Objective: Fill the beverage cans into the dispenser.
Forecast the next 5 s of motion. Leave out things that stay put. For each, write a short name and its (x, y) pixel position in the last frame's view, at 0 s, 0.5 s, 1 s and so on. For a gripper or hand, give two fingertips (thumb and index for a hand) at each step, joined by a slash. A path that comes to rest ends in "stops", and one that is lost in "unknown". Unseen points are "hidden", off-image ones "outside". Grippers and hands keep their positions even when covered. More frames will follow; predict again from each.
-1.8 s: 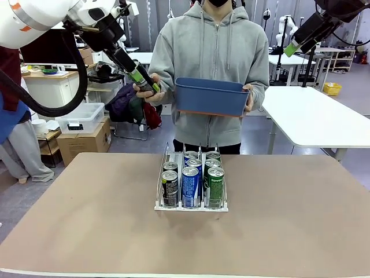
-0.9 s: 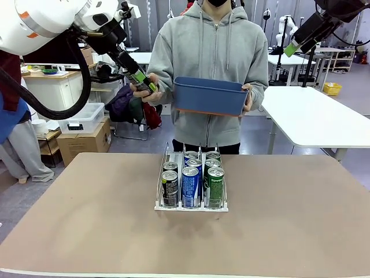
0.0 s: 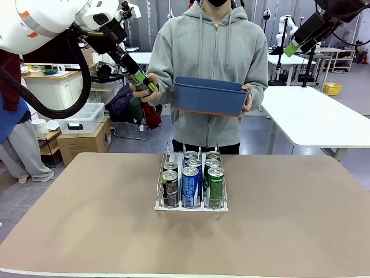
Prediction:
black and lime beverage can: (140, 82) (139, 82) (139, 80) (139, 81) (139, 81) (139, 81) (140, 82) (141, 84) (144, 87) (148, 107) (152, 117)
blue plastic bin: (210, 96) (212, 96) (212, 95) (213, 95) (212, 95) (208, 94) (198, 93) (198, 91) (203, 93) (207, 94) (210, 94)
hand on the left: (150, 79)/(135, 89) (150, 79)/(133, 89) (149, 77)/(133, 87) (150, 77)/(133, 88) (150, 76)/(131, 88) (158, 77)/(151, 94) (162, 79)/(166, 100) (162, 77)/(167, 98) (168, 79)/(172, 100) (172, 79)/(175, 99) (175, 79)/(179, 100)
hand on the right: (242, 87)/(246, 104) (243, 87)/(247, 104) (243, 86)/(247, 103) (244, 86)/(247, 104) (244, 86)/(247, 103) (239, 83)/(242, 102) (229, 82)/(232, 101) (229, 79)/(232, 100) (234, 82)/(237, 102) (238, 83)/(240, 103) (241, 83)/(243, 103)
robot's left gripper: (141, 81)/(136, 76) (137, 79)/(136, 78) (139, 79)/(132, 73) (140, 79)/(133, 73) (140, 79)/(133, 73) (140, 80)/(133, 74) (140, 80)/(133, 74) (141, 83)/(135, 77) (146, 84)/(138, 78) (154, 113)/(142, 104) (160, 121)/(148, 113)

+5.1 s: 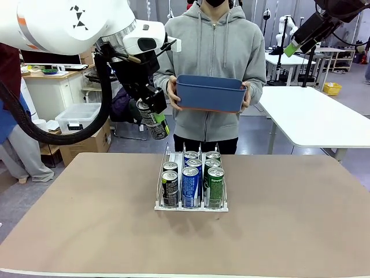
black and lime beverage can: (153, 119) (163, 135) (165, 182) (158, 193) (155, 199) (155, 203) (158, 194) (160, 190) (163, 189) (162, 183) (165, 180)
black beverage can: (170, 189) (170, 189) (170, 189) (170, 189) (170, 189) (170, 189) (170, 189) (170, 189) (171, 187) (173, 184) (174, 179)
black beverage can: (171, 178) (171, 178) (171, 178) (171, 178) (171, 178) (171, 178) (171, 178) (171, 178) (171, 177) (171, 174) (172, 170)
robot's left gripper: (160, 121)/(148, 113) (168, 135)/(157, 128) (168, 179)/(161, 169) (150, 207)/(149, 192) (151, 206)/(150, 191) (154, 210)/(152, 196) (159, 197)/(156, 185) (162, 194)/(158, 182) (166, 195)/(162, 183) (163, 189)/(159, 176) (168, 183)/(163, 172)

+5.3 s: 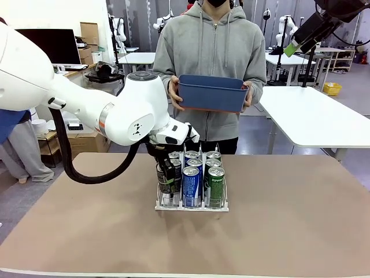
black and lime beverage can: (166, 178) (170, 183) (171, 189) stops
robot's left gripper: (169, 182)/(163, 172) (173, 188)/(167, 178) (174, 193)/(168, 183) (174, 194)/(167, 182) (175, 190)/(165, 174) (170, 179)/(159, 161) (170, 180)/(159, 163) (171, 179)/(160, 161) (155, 145)/(147, 132) (135, 105)/(131, 95) (117, 69)/(114, 57)

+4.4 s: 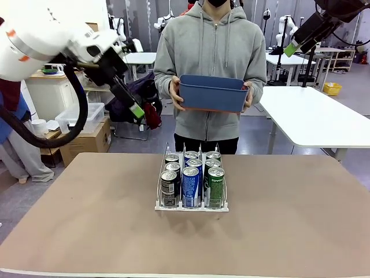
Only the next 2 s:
robot's left gripper: (139, 114)/(136, 104) (118, 72)/(115, 61) (115, 64)/(113, 50) stops

